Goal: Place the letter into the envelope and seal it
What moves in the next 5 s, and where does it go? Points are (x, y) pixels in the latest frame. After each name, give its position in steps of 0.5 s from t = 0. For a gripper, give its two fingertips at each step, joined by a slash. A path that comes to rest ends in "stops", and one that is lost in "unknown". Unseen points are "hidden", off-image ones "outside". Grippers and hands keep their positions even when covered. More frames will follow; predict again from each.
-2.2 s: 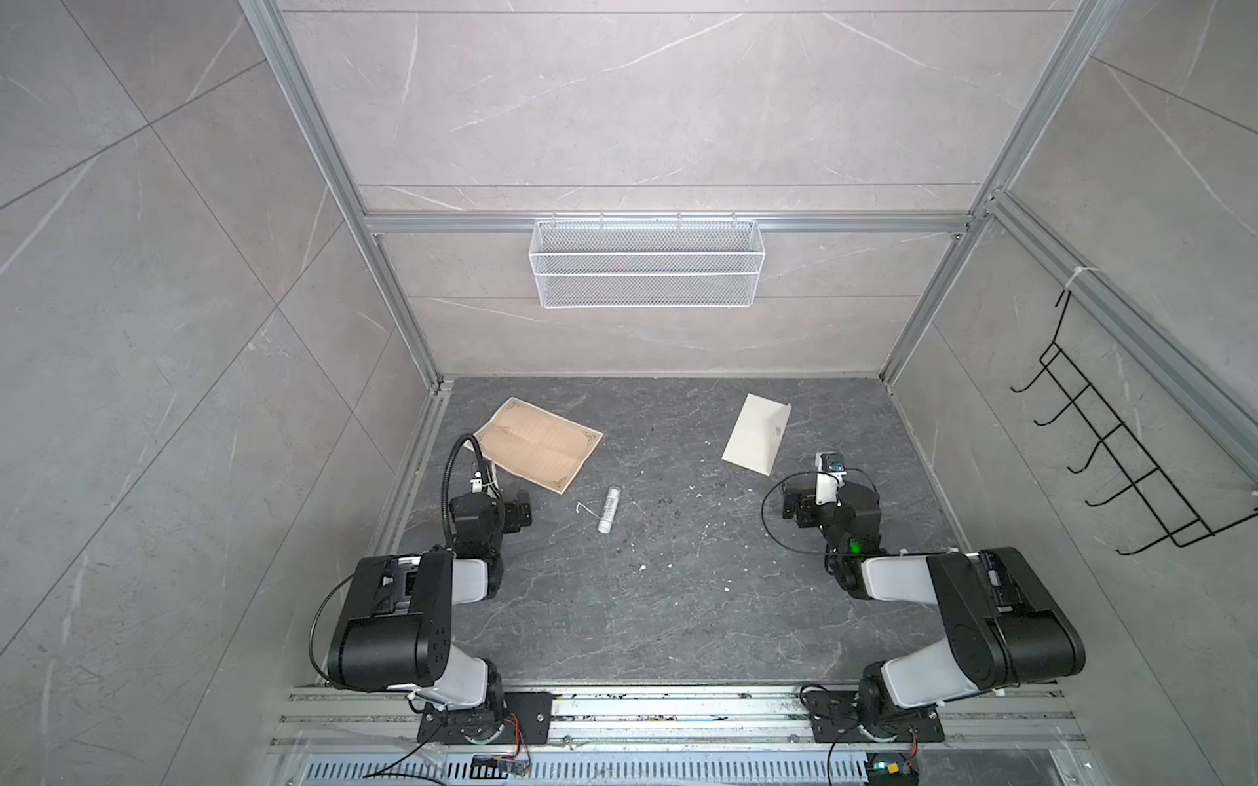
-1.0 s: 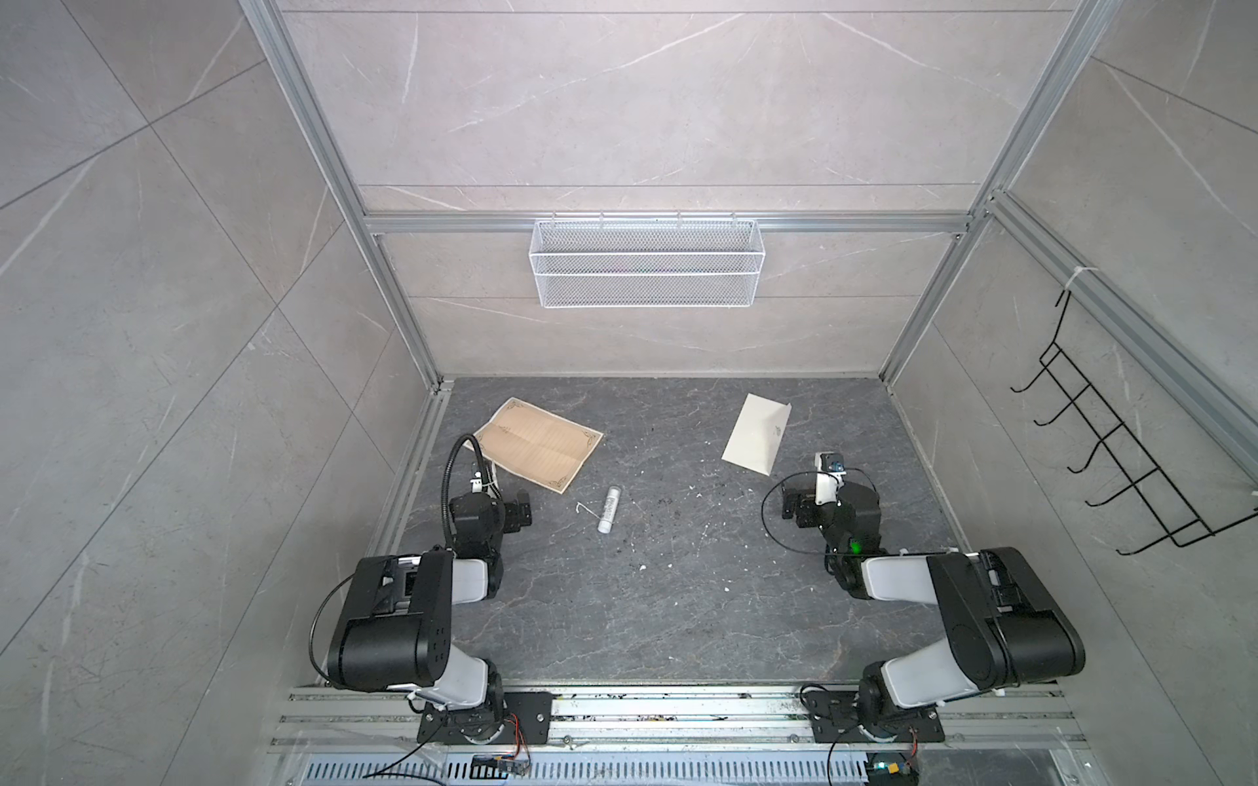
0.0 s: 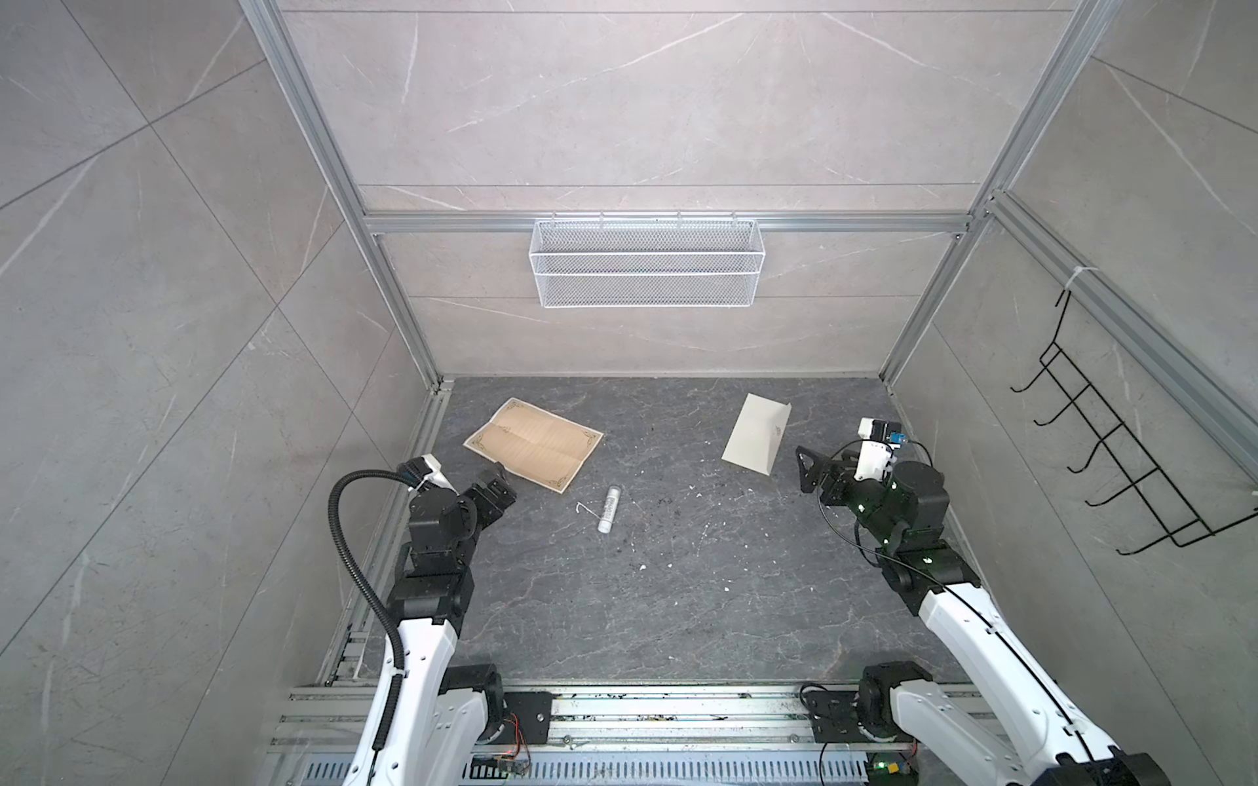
tan and cream letter sheet: (535, 444) (535, 444) (535, 444) (535, 444) (535, 444) (533, 419) (531, 387) (554, 371) (620, 420) (632, 447) (637, 452)
left gripper: (499, 464)/(513, 493) (504, 464)/(505, 489) (505, 459)/(496, 481) (505, 446)/(493, 470) (507, 441)/(497, 458) (514, 414)/(506, 427) (522, 382)/(518, 391) (549, 366)/(548, 372) (592, 411)/(592, 417) (596, 441)/(596, 445) (599, 449)/(600, 457)
right gripper: (798, 448)/(808, 466) (789, 453)/(803, 469) (780, 458)/(799, 472) (775, 459)/(798, 470) (771, 461)/(803, 465) (771, 457)/(805, 455) (772, 451)/(807, 443) (774, 443)/(812, 426) (750, 445)/(781, 403) (698, 441)/(715, 410) (673, 432)/(685, 417)

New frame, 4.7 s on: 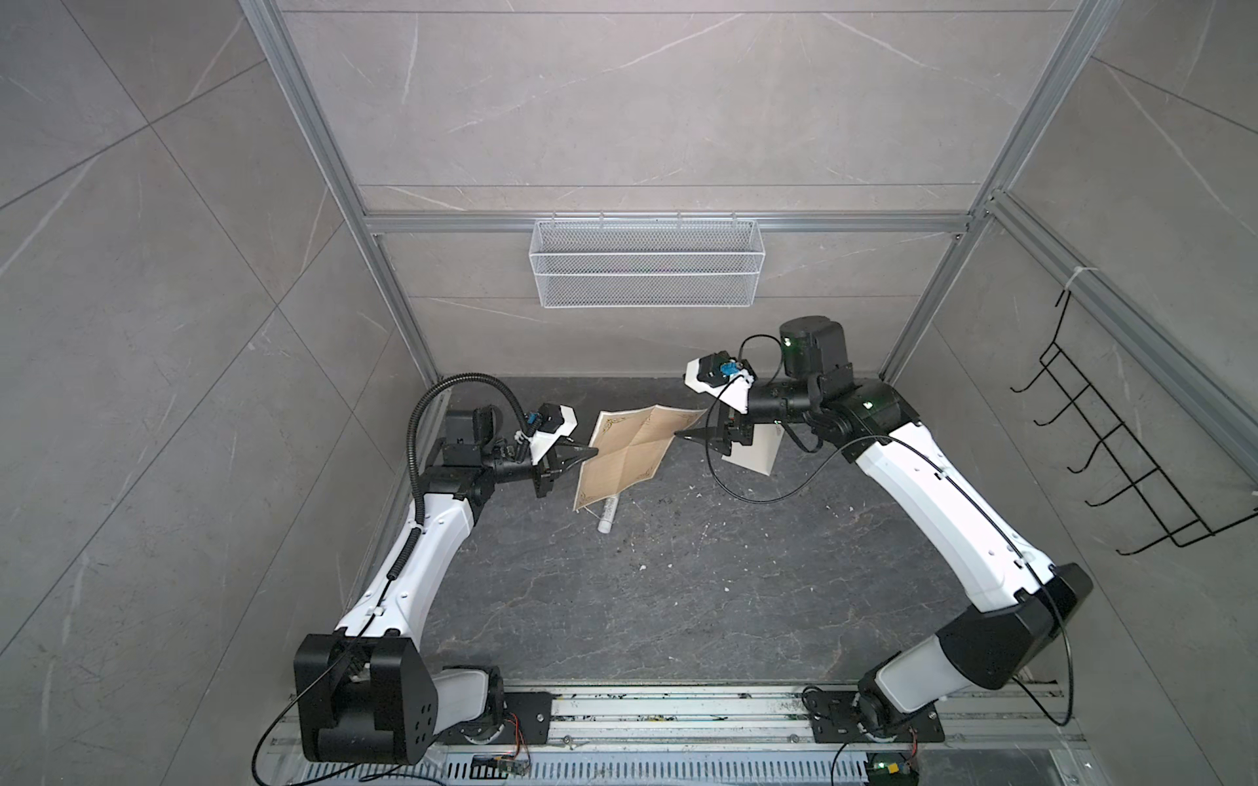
tan and cream letter sheet: (633, 452) (640, 453) (647, 453) (654, 455) (659, 458) (657, 464) (646, 468) (638, 474) stops
right gripper: (674, 434)/(688, 417) (673, 431)/(683, 417) (671, 427)/(678, 417) (671, 425)/(675, 418) (675, 430)/(677, 424) (674, 436)/(676, 430) (669, 443)/(671, 437) (673, 471)/(677, 439) (673, 500)/(681, 439) (647, 480)/(656, 441) (636, 471)/(641, 450)

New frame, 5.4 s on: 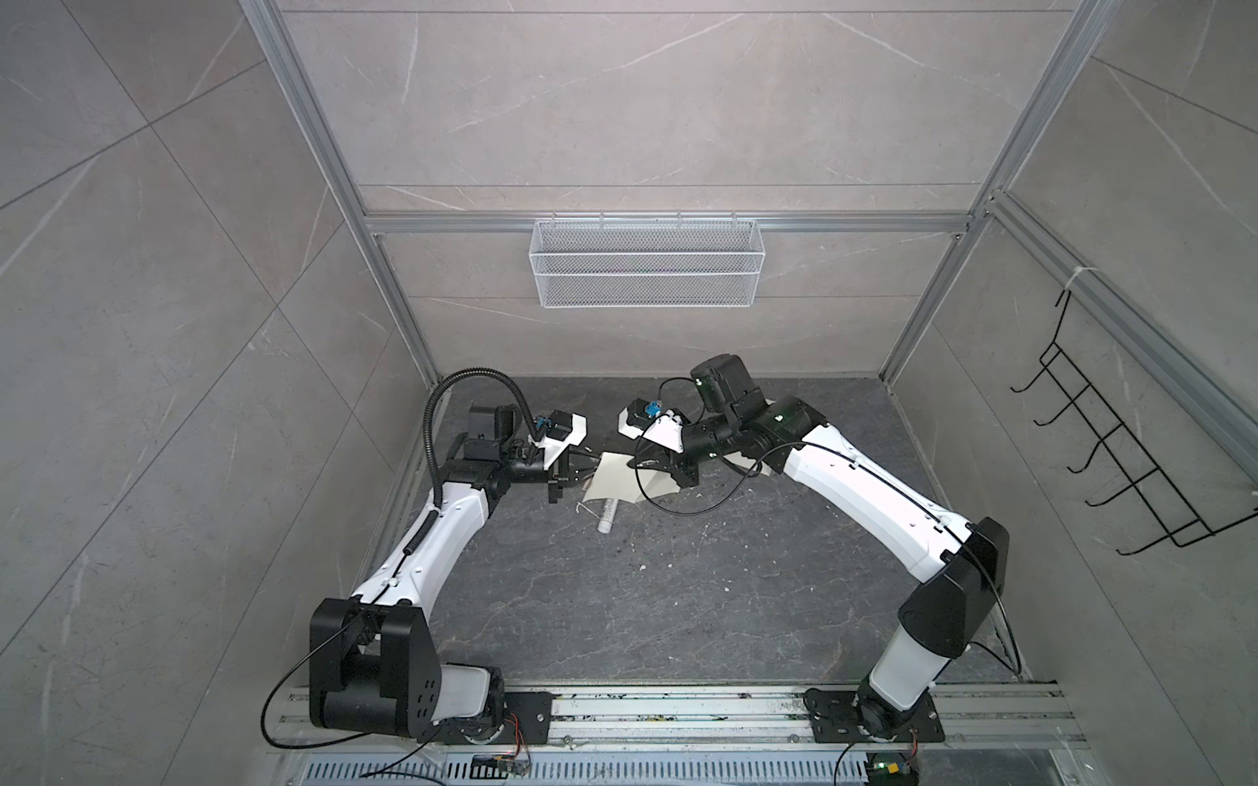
tan and cream letter sheet: (627, 479) (660, 493) (644, 493) (631, 492) (632, 493) (641, 497) (645, 499) (646, 501) (643, 493) (660, 493) (657, 492)
left gripper: (611, 460)/(611, 466) (613, 448)/(615, 488) (617, 453)/(619, 491) (616, 464)/(618, 480) (617, 470)/(619, 477) (619, 473)/(619, 479) (619, 474)/(619, 479) (621, 470)/(621, 476) (633, 471)/(633, 477) (640, 472)/(640, 477) (642, 477)/(642, 483)
right gripper: (627, 464)/(629, 458) (653, 481)/(655, 475) (638, 485)/(640, 479) (631, 483)/(633, 475) (642, 487)/(644, 472) (667, 488)/(669, 470) (697, 489)/(699, 468) (722, 496)/(728, 464) (718, 499)/(750, 474) (682, 513)/(703, 482) (668, 505)/(689, 488)

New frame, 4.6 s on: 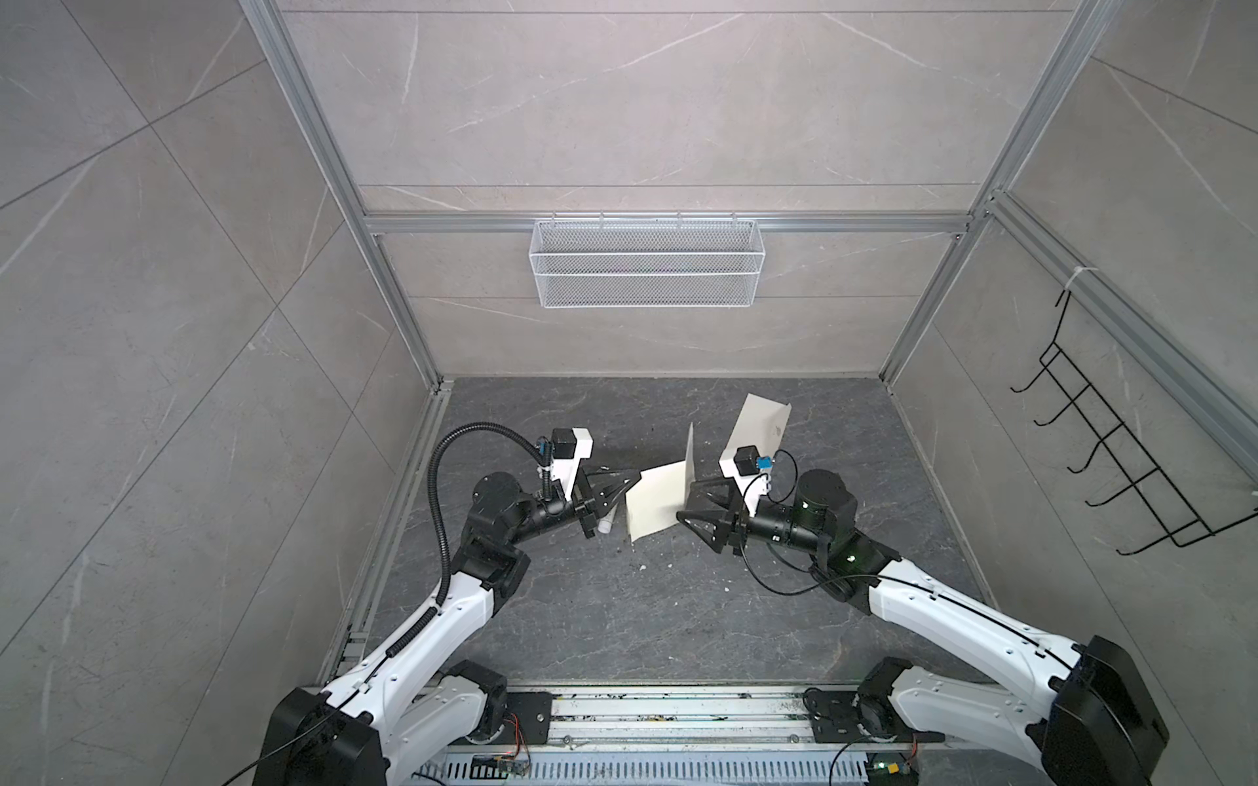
tan and cream letter sheet: (662, 493) (657, 491) (658, 505) (682, 534) (674, 544) (671, 549) (669, 556) (668, 556) (671, 551) (671, 552) (662, 543)
left gripper: (641, 472)/(641, 477) (643, 477)/(643, 483) (633, 483)/(645, 509) (643, 487)/(651, 544) (666, 517)/(667, 556) (672, 532)/(672, 545) (666, 538)/(666, 544) (664, 535)/(664, 541) (666, 530)/(666, 536) stops
right gripper: (676, 515)/(696, 483) (666, 503)/(688, 489) (670, 511)/(672, 505) (680, 523)/(682, 517) (675, 541)/(677, 533) (673, 547)/(675, 538) (666, 547)/(668, 540) (661, 543)/(663, 537) (675, 534)/(677, 529) (681, 536)/(683, 530) (693, 540)/(697, 521)

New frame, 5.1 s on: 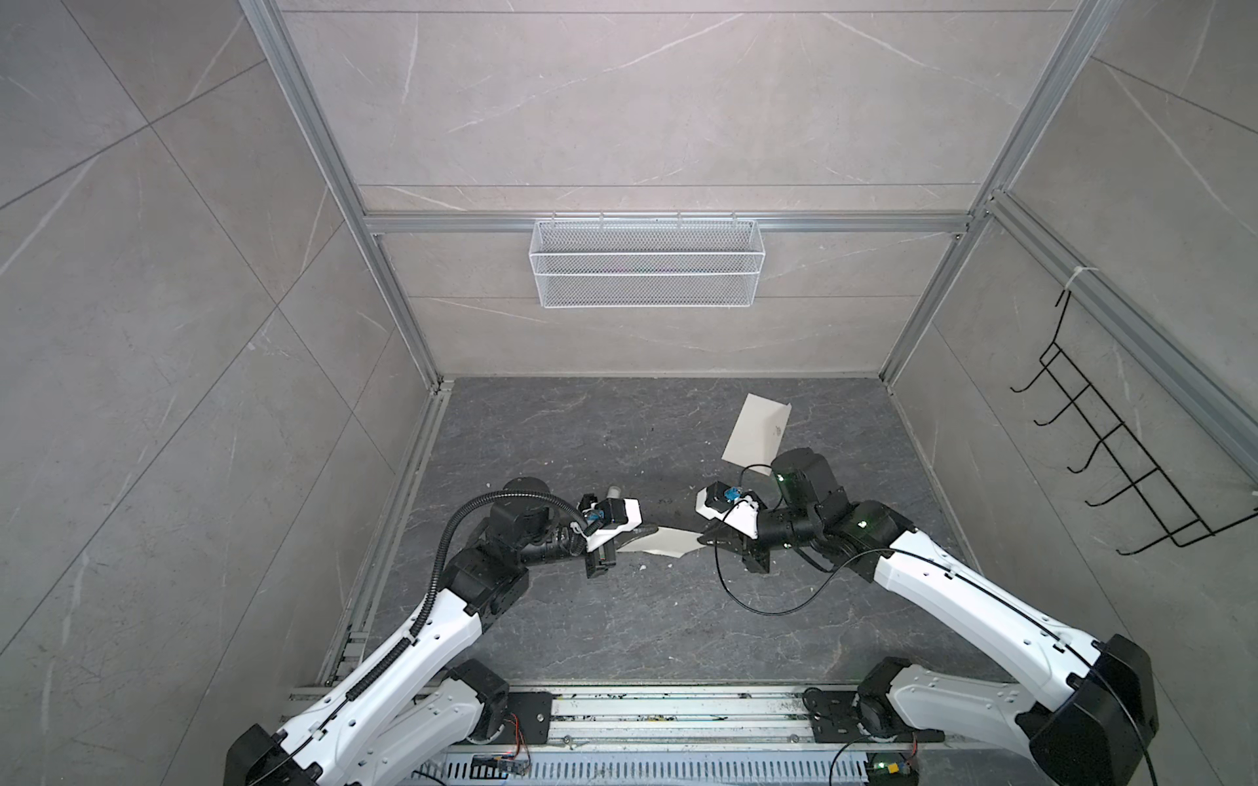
tan and cream letter sheet: (660, 540) (655, 529) (644, 522) (633, 515) (629, 512) (631, 510) (629, 504) (625, 491) (624, 482) stops
cream envelope: (757, 434) (757, 434) (757, 434) (757, 434) (757, 434) (757, 434) (752, 438) (735, 443) (717, 462) (698, 503) (700, 511)
left gripper: (658, 525)/(658, 531) (645, 517)/(645, 523) (635, 508)/(635, 513) (625, 498)/(625, 504) (621, 493)/(621, 499) (621, 492)/(621, 498) (617, 486)/(617, 492) (606, 473)/(607, 479) (598, 464)/(600, 470) stops
right gripper: (696, 540)/(700, 519) (714, 533)/(727, 503) (729, 488)/(743, 475) (744, 443)/(759, 447) (749, 434)/(762, 441) (752, 433)/(760, 438) (755, 434)/(760, 436) (755, 438)/(757, 435) (746, 457)/(746, 451) (723, 499)/(723, 493) (725, 505)/(725, 499)

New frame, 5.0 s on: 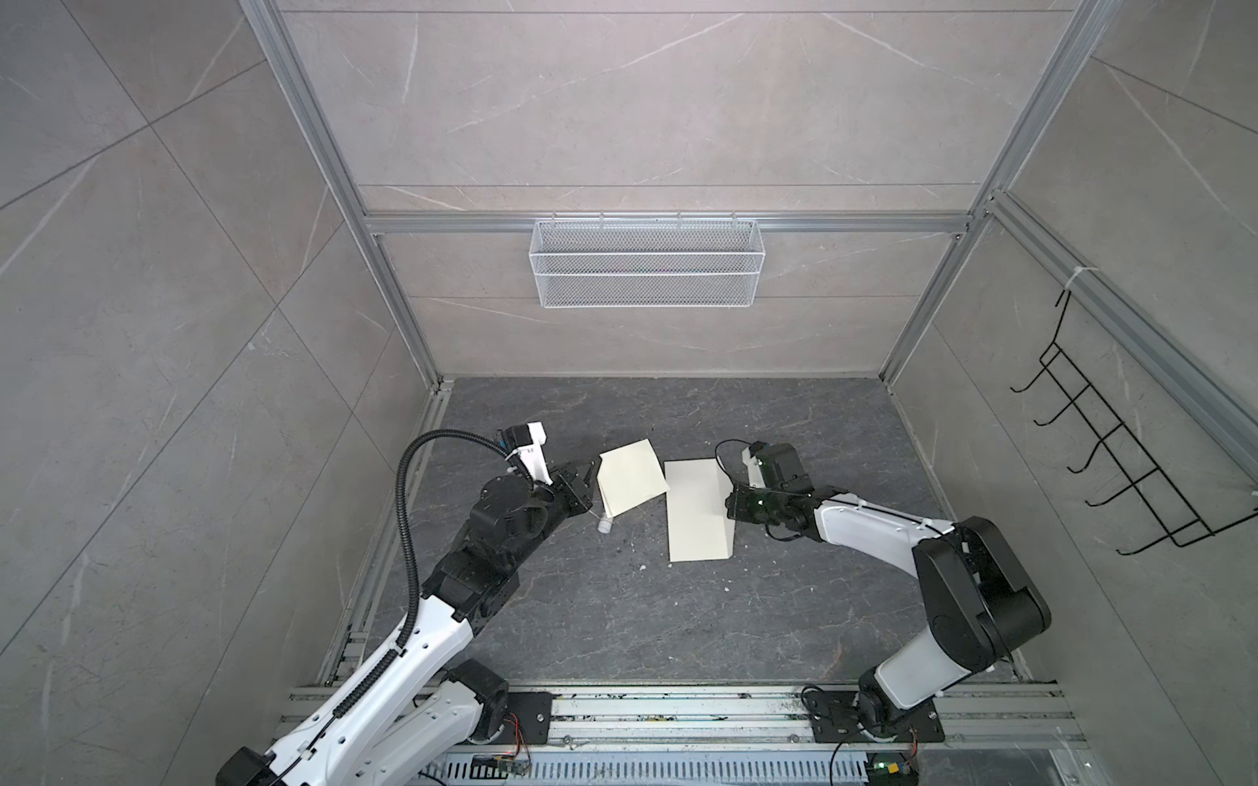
tan and cream letter sheet: (631, 477) (633, 474) (640, 466) (647, 456) (651, 456) (655, 458) (664, 458) (723, 452) (729, 479) stops
left gripper: (600, 456)/(601, 462) (600, 454)/(601, 460) (602, 449)/(604, 455) (608, 442)/(610, 448) (608, 444)/(613, 453) (607, 448)/(615, 462) (609, 454)/(621, 472) (645, 466)/(645, 481) (684, 499)/(686, 507) (686, 522)/(688, 528) (682, 533)/(684, 538)
right gripper: (725, 505)/(725, 499) (717, 507)/(719, 497) (734, 483)/(719, 454) (694, 483)/(688, 452) (686, 474)/(683, 448) (686, 462)/(684, 442) (686, 454)/(688, 448) (739, 440)/(741, 434) (737, 460)/(739, 454) stops

